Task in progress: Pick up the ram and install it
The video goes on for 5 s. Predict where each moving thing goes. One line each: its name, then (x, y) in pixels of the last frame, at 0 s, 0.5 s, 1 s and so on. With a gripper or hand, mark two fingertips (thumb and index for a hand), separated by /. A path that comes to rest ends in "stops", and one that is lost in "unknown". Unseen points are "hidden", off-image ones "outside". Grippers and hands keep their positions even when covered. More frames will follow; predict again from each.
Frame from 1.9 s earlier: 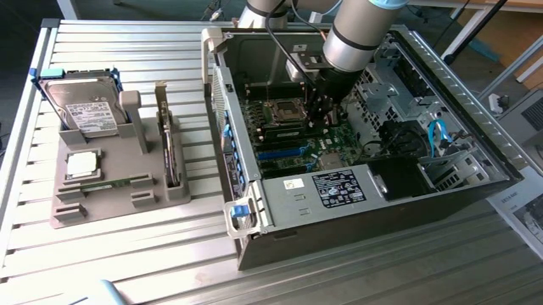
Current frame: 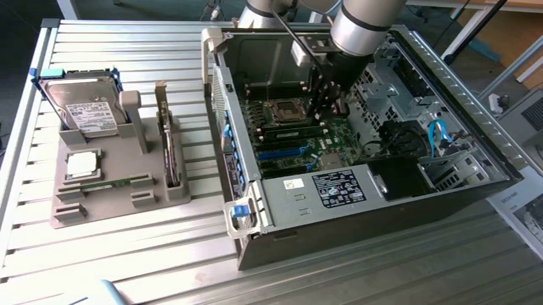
black robot gripper: (313, 125)/(310, 114) (316, 120)/(312, 110) (319, 115)/(315, 105) (322, 109)/(319, 100) (326, 103)/(322, 94) (329, 97)/(325, 88) (332, 92)/(328, 83) (335, 86)/(331, 77) stops
human hand: outside outside outside outside outside outside outside outside (480, 303)/(490, 291) (477, 304)/(486, 296) (472, 304)/(479, 298)

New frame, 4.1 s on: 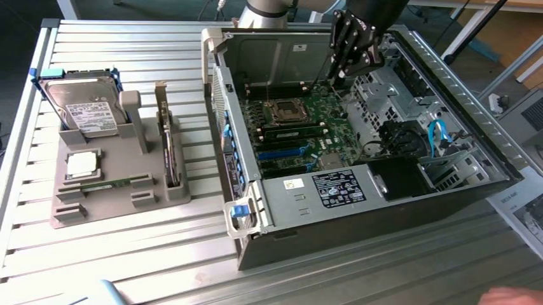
black robot gripper: (336, 85)/(332, 76) (336, 85)/(332, 76) (335, 84)/(332, 78) (334, 82)/(333, 80) (334, 83)/(333, 81) (333, 84)/(332, 81) (332, 86)/(331, 83) (330, 91)/(329, 88) (327, 96)/(326, 93) (325, 101)/(324, 98) (323, 105)/(322, 102)
human hand: (480, 303)/(490, 291) (477, 304)/(484, 297) (470, 304)/(478, 297) (462, 303)/(471, 293) outside outside outside outside outside outside outside

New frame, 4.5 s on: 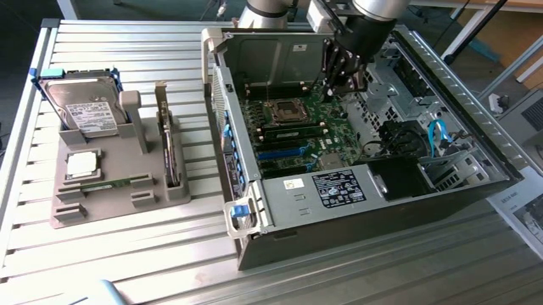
black robot gripper: (325, 101)/(324, 98) (323, 105)/(322, 102) (321, 109)/(320, 106) (319, 113)/(318, 110) (319, 115)/(318, 113) (322, 115)/(321, 113) (325, 115)/(324, 113) (328, 115)/(327, 113) stops

